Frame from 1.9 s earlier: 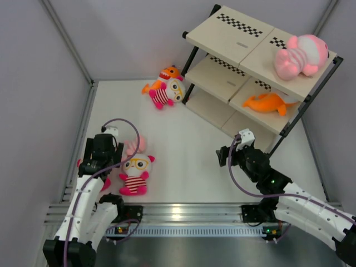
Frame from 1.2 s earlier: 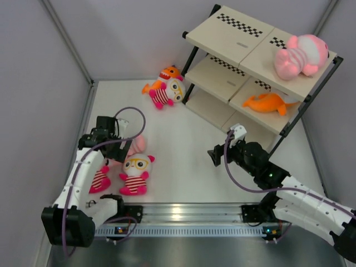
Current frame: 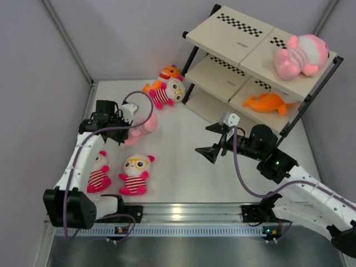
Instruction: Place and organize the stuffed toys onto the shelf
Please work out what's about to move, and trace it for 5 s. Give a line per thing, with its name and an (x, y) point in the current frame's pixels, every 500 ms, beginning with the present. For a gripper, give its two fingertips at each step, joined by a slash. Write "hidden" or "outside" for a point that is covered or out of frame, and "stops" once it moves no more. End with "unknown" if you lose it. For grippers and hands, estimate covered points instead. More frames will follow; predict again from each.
light pink striped plush: (139, 128) (146, 129) (152, 130) (175, 107) (210, 67) (245, 27) stops
magenta panda plush with glasses: (136, 174) (136, 174) (136, 174) (136, 174) (136, 174) (136, 174) (136, 174) (136, 174) (137, 176) (139, 171) (142, 160)
robot's left gripper: (127, 137)/(127, 137) (143, 137)/(143, 137) (144, 138)/(145, 138) (119, 118)/(137, 128) (115, 124)/(134, 133) (115, 128)/(134, 138) (117, 130)/(136, 139) (117, 134)/(135, 144) (121, 152)/(136, 161) (136, 166)/(137, 166) (141, 147)/(141, 147)
robot's right gripper: (195, 148)/(205, 128) (177, 136)/(177, 109) (167, 137)/(167, 130) (185, 85)/(186, 83) (229, 33)/(231, 31) (236, 37)/(237, 35) (225, 40)/(244, 28) (189, 58)/(208, 39) (170, 146)/(177, 122) (173, 159)/(178, 138) (154, 181)/(149, 161)

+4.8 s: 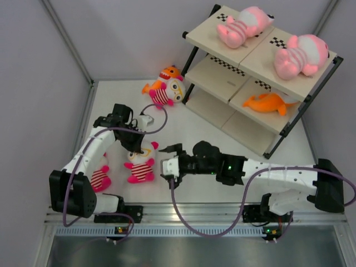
magenta panda plush with glasses: (142, 161) (143, 158) (155, 143) (179, 117) (199, 105) (212, 96) stops
magenta panda plush with glasses: (168, 92) (168, 92) (168, 92) (168, 92) (168, 92) (168, 92) (168, 92) (168, 92) (168, 92) (163, 106) (159, 109)
robot's left gripper: (140, 151)/(140, 151) (141, 147)/(142, 147) (140, 144)/(142, 146) (119, 122)/(137, 131) (118, 122)/(136, 131) (119, 123)/(136, 133) (120, 125)/(138, 134) (144, 89)/(159, 93) (154, 92)/(167, 95) (156, 105)/(156, 105) (147, 114)/(147, 114)
robot's right gripper: (160, 174)/(159, 151) (154, 179)/(147, 163) (150, 165)/(149, 165) (179, 129)/(179, 129) (196, 107)/(196, 106) (210, 105)/(210, 104) (209, 116)/(214, 104) (202, 111)/(210, 97) (197, 117)/(207, 102) (187, 125)/(195, 110) (153, 147)/(160, 129)

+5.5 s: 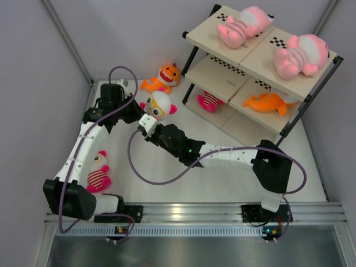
magenta panda plush with glasses: (156, 108) (191, 129) (219, 131) (227, 127) (232, 122) (236, 117) (236, 114) (235, 110) stops
magenta panda plush with glasses: (94, 171) (94, 171) (94, 171) (94, 171) (94, 171) (94, 171) (94, 171) (94, 171) (94, 171) (94, 171) (111, 156)
robot's left gripper: (147, 115)/(147, 115) (131, 120)/(148, 114) (131, 121)/(148, 115) (132, 120)/(149, 114) (133, 117)/(149, 111) (133, 117)/(149, 111) (132, 117)/(149, 111) (127, 118)/(145, 118) (92, 146)/(112, 150) (82, 164)/(98, 166) (104, 149)/(105, 149)
robot's right gripper: (146, 129)/(149, 126) (186, 129)/(186, 128) (216, 129)/(216, 128) (226, 125)/(227, 124) (231, 116)/(231, 115) (232, 126)/(232, 126) (230, 124)/(230, 123) (228, 127)/(233, 116) (219, 128)/(226, 113) (213, 134)/(219, 119) (189, 139)/(196, 118)

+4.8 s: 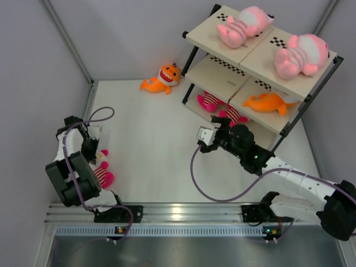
magenta panda plush with glasses: (97, 169) (139, 130) (143, 130) (183, 133) (232, 133) (259, 132) (258, 124) (260, 126) (262, 127) stops
robot's left gripper: (94, 163)/(95, 163) (135, 123)/(135, 123) (141, 124)/(142, 124) (131, 121)/(147, 128) (131, 119)/(147, 127) (131, 117)/(147, 125) stops
robot's right gripper: (203, 136)/(210, 117) (161, 161)/(163, 139) (145, 143)/(145, 142) (188, 146)/(188, 145) (234, 134)/(235, 133) (245, 130)/(246, 130) (245, 130)/(247, 129) (243, 133)/(253, 128) (232, 133)/(243, 127) (243, 143)/(243, 143) (252, 142)/(252, 142)

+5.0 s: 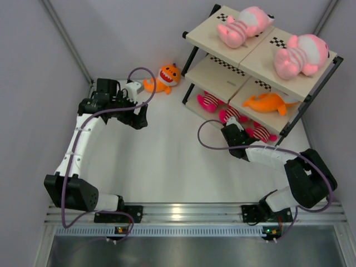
orange shark plush: (163, 79) (164, 79) (165, 79) (164, 81) (162, 84) (161, 96) (158, 98) (156, 98) (156, 96) (158, 95) (180, 103)
robot's left gripper: (132, 116)/(147, 124) (144, 98)/(160, 105) (150, 89)/(166, 93) (153, 86)/(166, 90) (153, 95)/(154, 95) (157, 110)/(157, 110) (153, 113)/(153, 113) (152, 113)/(152, 113) (152, 112)/(152, 111) (152, 112)/(156, 111) (135, 91)/(153, 93)
robot's right gripper: (252, 141)/(252, 141) (238, 132)/(240, 130) (230, 130)/(235, 127) (230, 130)/(235, 126) (224, 130)/(229, 126) (195, 133)/(204, 122) (154, 144)/(147, 136) (147, 124)/(139, 119) (147, 118)/(141, 114) (145, 114)/(145, 114) (166, 112)/(165, 111)

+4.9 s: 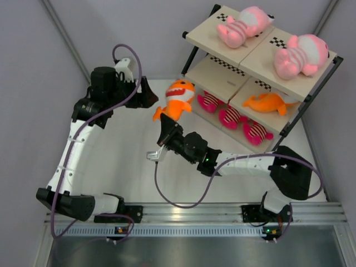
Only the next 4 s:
orange shark plush: (176, 100) (201, 89) (218, 77) (227, 76) (229, 76) (232, 81) (229, 81) stops
robot's left gripper: (141, 97)/(157, 98) (116, 82)/(139, 85) (117, 88)/(139, 92) (121, 90)/(142, 94) (123, 91)/(144, 94) (121, 90)/(143, 94) (120, 91)/(141, 96) (121, 125)/(140, 133) (112, 150)/(131, 159)
robot's right gripper: (162, 115)/(161, 114) (187, 77)/(188, 76) (198, 75)/(198, 74) (210, 81)/(210, 80) (210, 84)/(210, 74) (204, 94)/(205, 75) (205, 101)/(206, 82) (200, 142)/(211, 120) (220, 148)/(239, 138)

